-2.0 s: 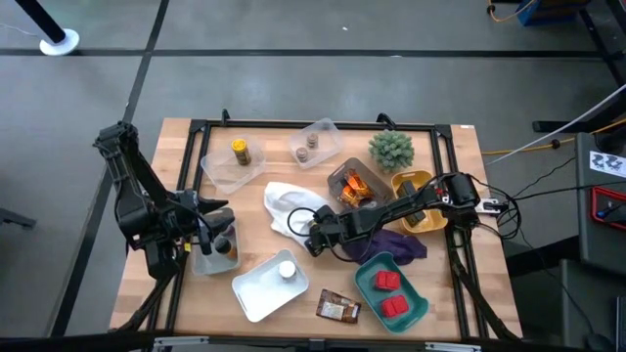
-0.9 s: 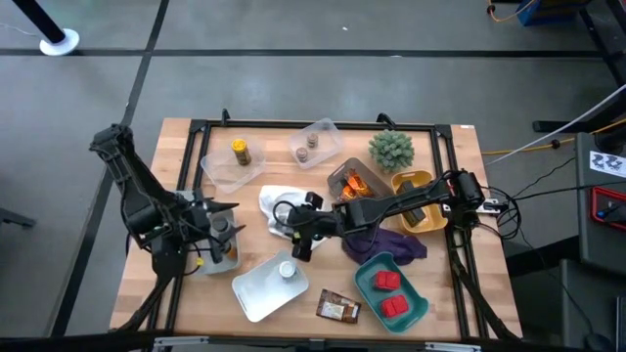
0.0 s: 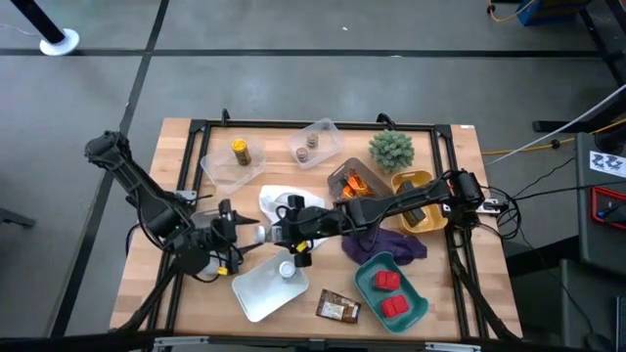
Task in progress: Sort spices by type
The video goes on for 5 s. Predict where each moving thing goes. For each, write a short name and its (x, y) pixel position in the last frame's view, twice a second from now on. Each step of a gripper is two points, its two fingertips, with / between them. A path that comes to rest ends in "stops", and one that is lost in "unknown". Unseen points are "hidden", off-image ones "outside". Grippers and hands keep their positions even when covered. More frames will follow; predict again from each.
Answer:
white-capped spice jar: (269, 235) (264, 236) (263, 236) (265, 237) (268, 261) (266, 276) (264, 276) stops
robot's left gripper: (260, 222)/(263, 241) (262, 223)/(264, 243) (266, 225)/(267, 241) (266, 228)/(267, 242) (266, 249)/(264, 264) (266, 279)/(262, 292) (261, 266)/(259, 278) (263, 267)/(259, 281) (265, 265)/(262, 282) (267, 265)/(262, 284) (273, 266)/(267, 285)
robot's right gripper: (275, 243)/(273, 228) (270, 246)/(267, 230) (268, 247)/(266, 231) (267, 243)/(267, 224) (298, 241)/(295, 220) (316, 240)/(314, 220) (317, 242)/(314, 222) (318, 247)/(315, 226) (319, 247)/(316, 226) (326, 262)/(323, 243) (338, 296)/(337, 275)

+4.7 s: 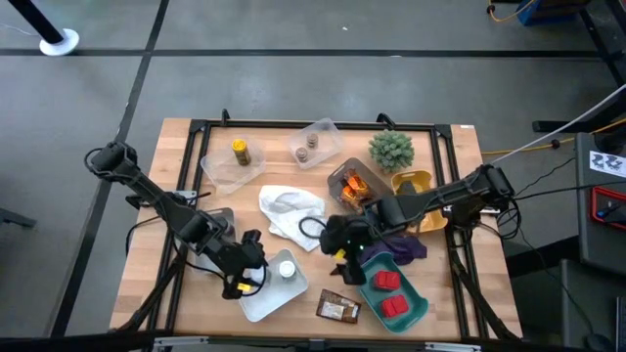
brown spice packet: (338, 307) (338, 307) (338, 307) (338, 307) (338, 307) (337, 305) (335, 304) (333, 305) (332, 297) (337, 279) (339, 261)
robot's left gripper: (268, 266)/(263, 285) (275, 266)/(269, 285) (282, 266)/(276, 286) (282, 266)/(276, 286) (282, 266)/(276, 286) (281, 266)/(276, 286) (281, 266)/(276, 286) (282, 266)/(276, 286) (284, 267)/(276, 287) (297, 274)/(287, 292) (305, 251)/(299, 269)
robot's right gripper: (331, 274)/(327, 255) (347, 316)/(345, 293) (354, 344)/(352, 320) (355, 338)/(351, 316) (357, 326)/(354, 306) (357, 323)/(350, 304) (353, 316)/(349, 305) (349, 317)/(348, 314) (348, 312)/(347, 309) (353, 292)/(352, 290) (357, 273)/(357, 270)

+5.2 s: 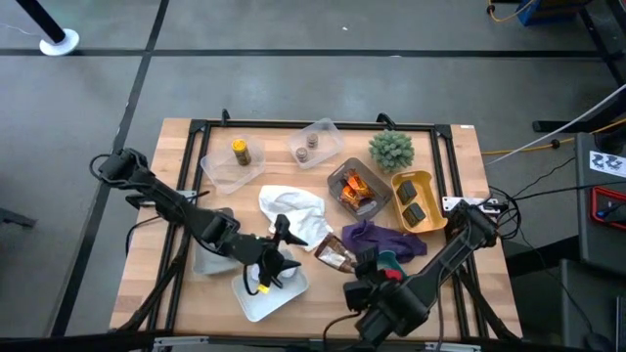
brown spice packet: (336, 255) (323, 267) (309, 272) (302, 267) (299, 263) (306, 255) (313, 246) (322, 233) (336, 210) (349, 188) (353, 185)
robot's left gripper: (308, 245)/(302, 263) (314, 244)/(308, 261) (311, 258)/(303, 274) (308, 264)/(304, 272) (306, 267)/(305, 268) (305, 268)/(304, 268) (307, 260)/(307, 261) (330, 230)/(330, 230) (355, 192)/(355, 192) (353, 174)/(353, 174) (350, 177)/(350, 178)
robot's right gripper: (355, 268)/(355, 265) (342, 275)/(341, 273) (328, 277)/(327, 274) (319, 274)/(319, 271) (317, 271)/(316, 268) (317, 275)/(317, 271) (330, 269)/(328, 258) (356, 239)/(355, 228) (379, 216)/(380, 204) (401, 195)/(404, 184) (410, 194)/(413, 183)

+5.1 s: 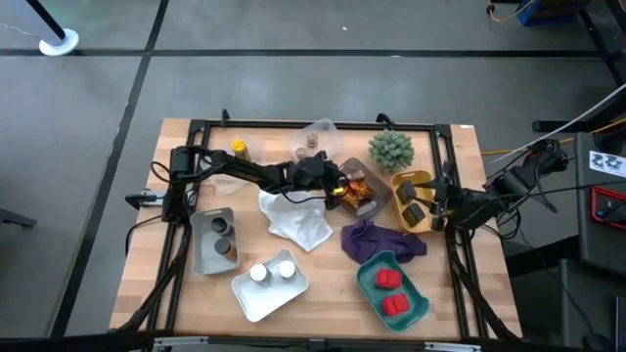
robot's left gripper: (349, 178)/(349, 180) (347, 174)/(349, 179) (356, 162)/(360, 172) (343, 140)/(348, 152) (290, 132)/(296, 145) (250, 149)/(256, 161) (244, 162)/(249, 174) (248, 171)/(251, 184) (249, 173)/(252, 185) stops
robot's right gripper: (410, 197)/(412, 186) (412, 201)/(413, 190) (413, 196)/(415, 186) (413, 205)/(413, 194) (413, 204)/(413, 193) (421, 191)/(420, 180) (421, 180)/(422, 170) (412, 183)/(414, 174) (400, 194)/(403, 186) (398, 200)/(401, 192) (399, 204)/(401, 195)

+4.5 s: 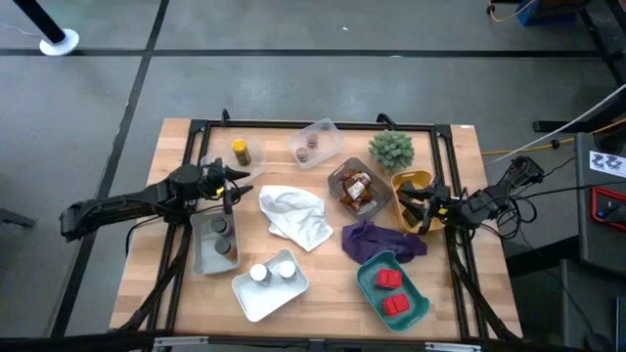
robot's right gripper: (398, 200)/(401, 192) (399, 204)/(401, 195) (401, 227)/(399, 218) (399, 215)/(399, 205) (399, 216)/(399, 206) (395, 199)/(397, 190) (397, 178)/(402, 170) (390, 203)/(390, 194) stops

